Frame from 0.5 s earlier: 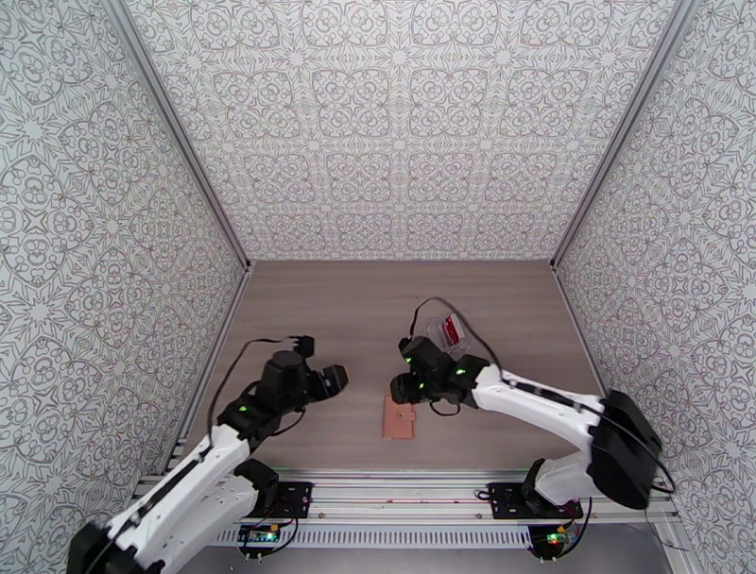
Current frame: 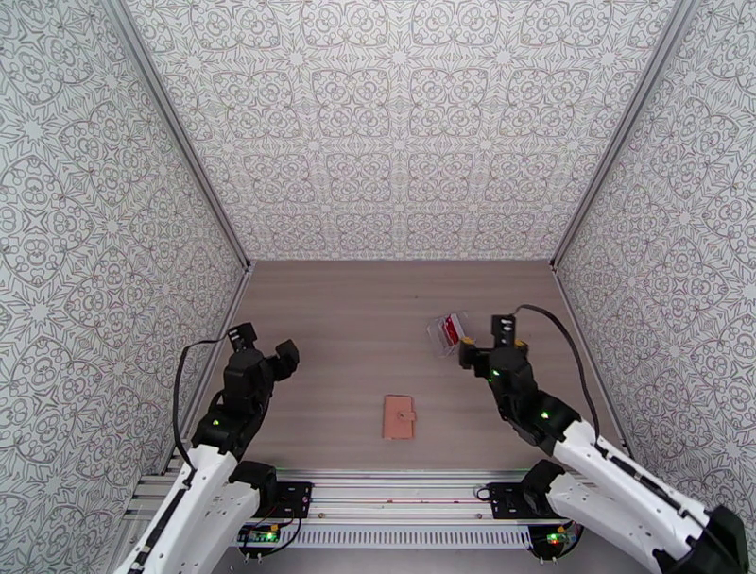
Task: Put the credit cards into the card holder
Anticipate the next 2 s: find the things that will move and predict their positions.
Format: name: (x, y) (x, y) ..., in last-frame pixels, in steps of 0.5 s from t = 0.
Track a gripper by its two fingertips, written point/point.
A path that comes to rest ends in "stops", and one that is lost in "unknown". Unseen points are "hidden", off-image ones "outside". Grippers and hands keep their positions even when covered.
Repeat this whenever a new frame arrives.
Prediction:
left gripper: (248, 357)/(289, 345) (243, 357)/(288, 347) (243, 342)/(287, 333) (253, 333)/(298, 327) (253, 333)/(298, 327)
right gripper: (468, 343)/(520, 344) (506, 336)/(556, 349) (506, 329)/(552, 340) (498, 327)/(543, 335) (497, 327)/(542, 334)

